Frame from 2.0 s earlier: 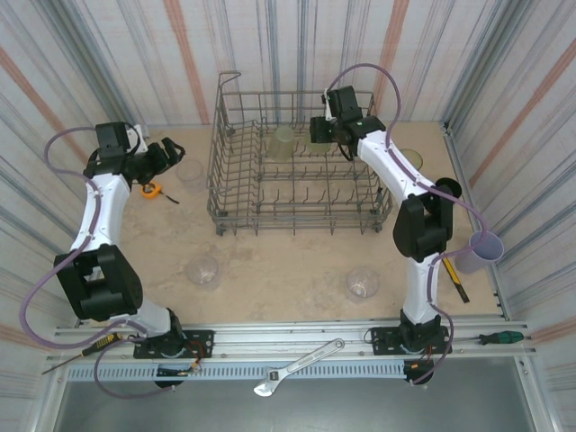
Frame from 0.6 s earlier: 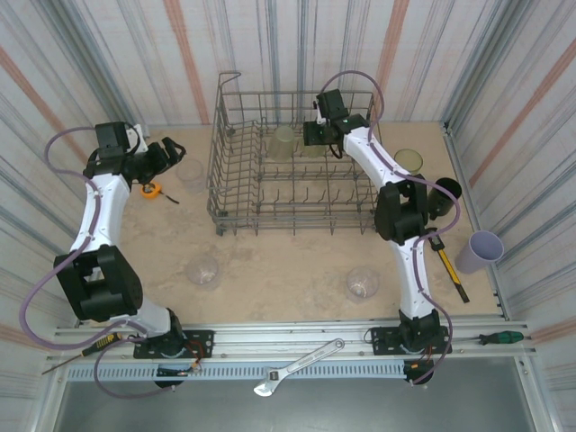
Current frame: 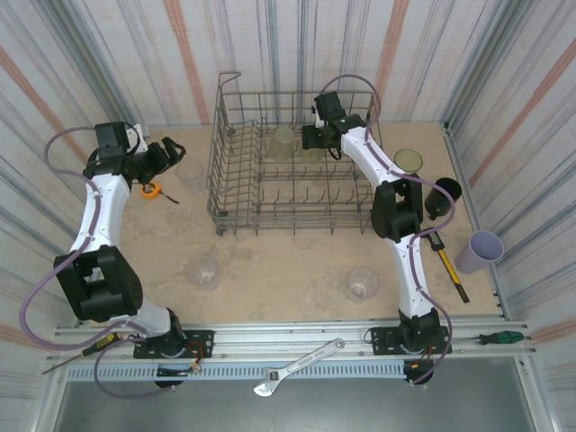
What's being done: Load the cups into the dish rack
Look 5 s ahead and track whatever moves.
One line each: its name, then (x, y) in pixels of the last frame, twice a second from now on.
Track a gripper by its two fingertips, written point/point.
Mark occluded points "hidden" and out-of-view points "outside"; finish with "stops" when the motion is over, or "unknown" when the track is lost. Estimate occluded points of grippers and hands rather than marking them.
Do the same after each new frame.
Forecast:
robot's right gripper: (304, 140)/(325, 139) (301, 140)/(327, 139) (304, 136)/(331, 135) (308, 119)/(339, 118) (332, 117)/(364, 119) (363, 137)/(395, 141) (380, 149)/(412, 155) (390, 150)/(415, 156) (391, 159)/(403, 161) (396, 157)/(397, 158) (398, 155)/(399, 155)

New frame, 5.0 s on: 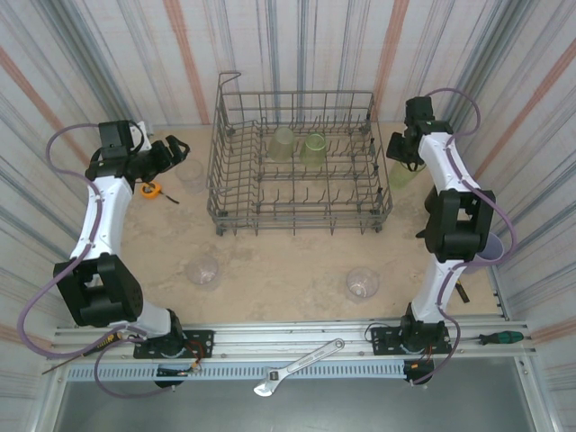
tall green glass: (405, 168) (409, 151) (389, 125) (365, 124) (343, 126) (333, 123) (328, 123) (324, 125) stops
robot's left gripper: (164, 164)/(187, 149) (163, 164)/(187, 148) (162, 162)/(186, 146) (162, 162)/(185, 146) (172, 160)/(195, 143) (202, 138)/(221, 119) (252, 128)/(268, 108) (271, 125)/(279, 100) (286, 130)/(292, 104) (288, 125)/(292, 98) (293, 127)/(296, 101)
robot's right gripper: (397, 155)/(398, 155) (404, 141)/(405, 141) (387, 117)/(388, 117) (367, 108)/(368, 108) (348, 119)/(349, 119) (348, 115)/(349, 116) (343, 115)/(343, 115) (345, 114)/(345, 114) (345, 110)/(345, 111) (342, 119)/(342, 120) (340, 116)/(340, 117)

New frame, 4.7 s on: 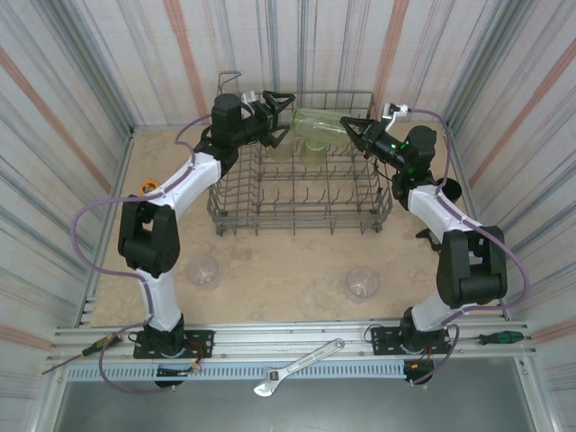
tall green glass: (321, 127) (319, 126) (317, 125) (319, 121) (323, 114) (334, 125) (345, 130) (351, 134) (351, 137) (354, 137) (354, 132)
robot's left gripper: (289, 126)/(293, 98) (297, 128)/(300, 103) (298, 125)/(300, 107) (298, 123)/(302, 105) (297, 108)/(307, 94) (312, 109)/(329, 101) (328, 110)/(347, 110) (330, 114)/(350, 117) (337, 119)/(357, 124) (341, 122)/(361, 128) (341, 107)/(362, 114)
robot's right gripper: (342, 119)/(342, 120) (336, 115)/(336, 116) (335, 116)/(335, 117) (344, 113)/(346, 123) (362, 129)/(377, 141) (374, 155)/(397, 164) (375, 166)/(401, 173) stops

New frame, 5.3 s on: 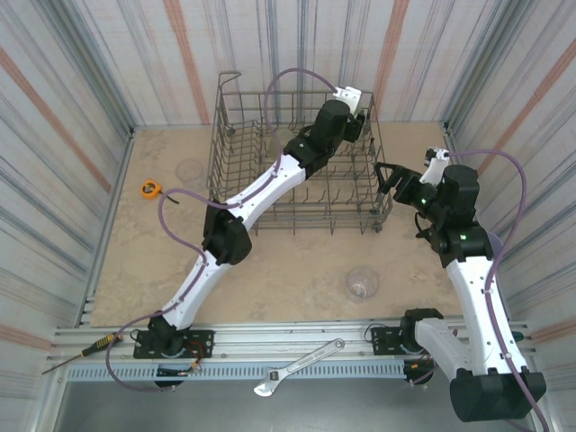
tall green glass: (352, 127) (346, 128) (346, 131) (348, 133) (348, 134) (348, 134) (348, 138) (347, 147) stops
robot's left gripper: (337, 104)/(358, 111) (329, 108)/(349, 113) (332, 112)/(352, 118) (336, 112)/(357, 118) (340, 107)/(361, 114) (338, 109)/(359, 115) (335, 113)/(355, 119) (336, 121)/(355, 127) (333, 128)/(361, 138) (335, 130)/(364, 140) (322, 116)/(356, 125)

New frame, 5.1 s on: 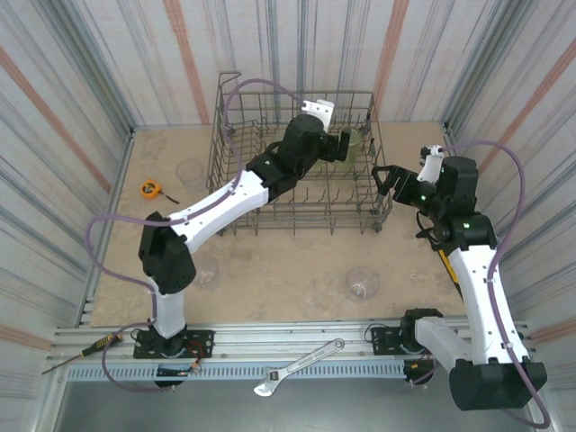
black mug: hidden hidden (443, 197) (443, 197) (443, 197) (443, 197) (442, 197) (441, 196) (438, 185) (430, 153) (401, 143)
robot's left gripper: (313, 122)/(347, 131) (284, 129)/(320, 141) (232, 136)/(267, 143) (226, 145)/(260, 153) (221, 145)/(255, 154) (225, 146)/(259, 156) stops
robot's right gripper: (374, 171)/(400, 179) (375, 175)/(402, 185) (386, 169)/(415, 183) (402, 159)/(431, 175) (419, 168)/(446, 186) (425, 168)/(449, 180) (425, 180)/(439, 187) (430, 186)/(432, 187) (429, 174)/(431, 175) (421, 141)/(423, 142) (403, 120)/(405, 121)

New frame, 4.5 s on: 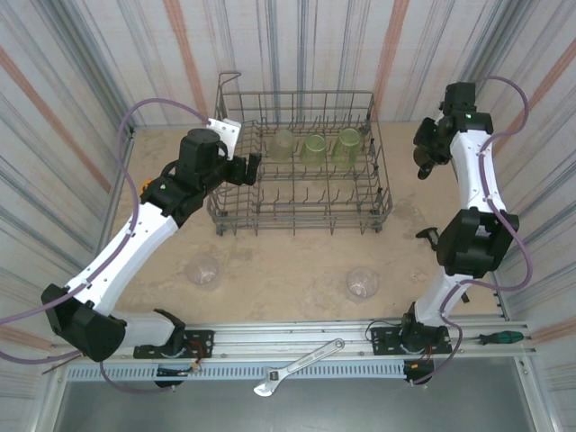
black mug: (430, 153) (401, 143) (372, 132) (349, 139) (338, 140) (329, 132) (320, 126) (313, 122) (305, 123) (298, 124) (292, 122)
robot's left gripper: (224, 146)/(259, 157) (224, 146)/(259, 157) (226, 147)/(261, 158) (228, 151)/(262, 162) (228, 136)/(262, 140) (244, 133)/(274, 132) (248, 131)/(268, 117) (272, 121)/(280, 106) (278, 126)/(283, 109) (281, 128)/(283, 109) (286, 130)/(287, 112)
robot's right gripper: (422, 142)/(424, 143) (405, 120)/(407, 121) (370, 121)/(372, 121) (348, 127)/(350, 128) (337, 133)/(339, 134) (333, 123)/(334, 124) (325, 117)/(325, 118) (321, 114)/(321, 115) (312, 115)/(312, 116) (304, 115)/(304, 116) (299, 113)/(299, 114)

